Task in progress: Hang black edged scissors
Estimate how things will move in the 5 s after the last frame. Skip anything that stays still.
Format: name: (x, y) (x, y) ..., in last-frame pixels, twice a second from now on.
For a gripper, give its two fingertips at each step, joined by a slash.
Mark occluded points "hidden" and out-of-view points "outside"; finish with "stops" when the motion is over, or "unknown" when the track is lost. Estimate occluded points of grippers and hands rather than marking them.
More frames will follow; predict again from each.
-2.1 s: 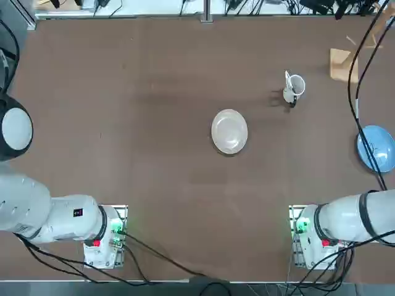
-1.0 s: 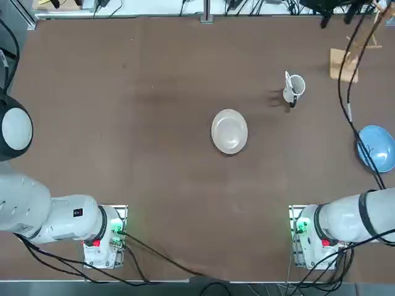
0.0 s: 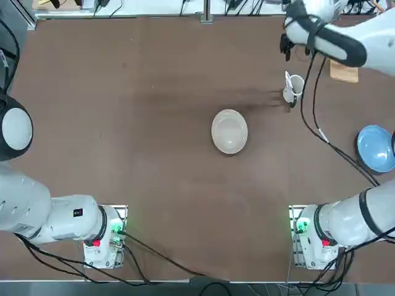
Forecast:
scissors with white handles and black blades: (289, 83) (289, 83) (289, 83) (289, 83) (289, 83) (289, 83) (290, 82) (290, 81) (291, 76) (291, 61) (302, 46)
right gripper: (287, 60)/(307, 55) (281, 68)/(302, 64) (279, 76)/(299, 72) (278, 80)/(298, 77) (280, 82)/(297, 79) (284, 83)/(294, 81) (285, 81)/(293, 79) (285, 78)/(291, 77) (286, 74)/(291, 73) (287, 64)/(293, 63) (300, 47)/(306, 46)

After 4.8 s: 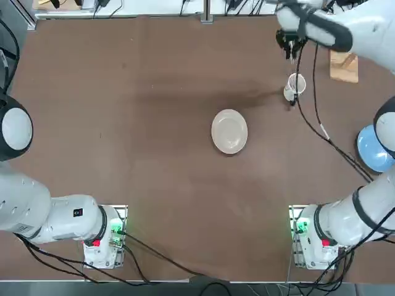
scissors with white handles and black blades: (292, 51) (312, 40) (328, 23) (336, 11) (343, 8) (349, 8) (355, 10) (359, 12) (362, 15) (366, 17) (367, 20)
right gripper: (288, 57)/(294, 57) (311, 36)/(318, 35) (328, 16)/(335, 17) (338, 5)/(344, 6) (347, 3)/(353, 4) (355, 2)/(361, 4) (364, 4)/(369, 7) (367, 5)/(372, 8) (369, 7)/(375, 10) (372, 9)/(377, 13) (374, 12)/(379, 16)

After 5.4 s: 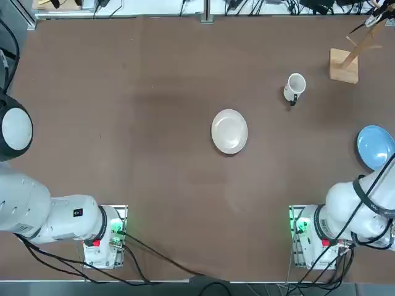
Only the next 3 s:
right gripper: (375, 14)/(380, 18) (376, 17)/(381, 23) (373, 12)/(384, 26) (372, 5)/(388, 14) (365, 3)/(385, 7) (352, 5)/(376, 6) (336, 12)/(360, 12)

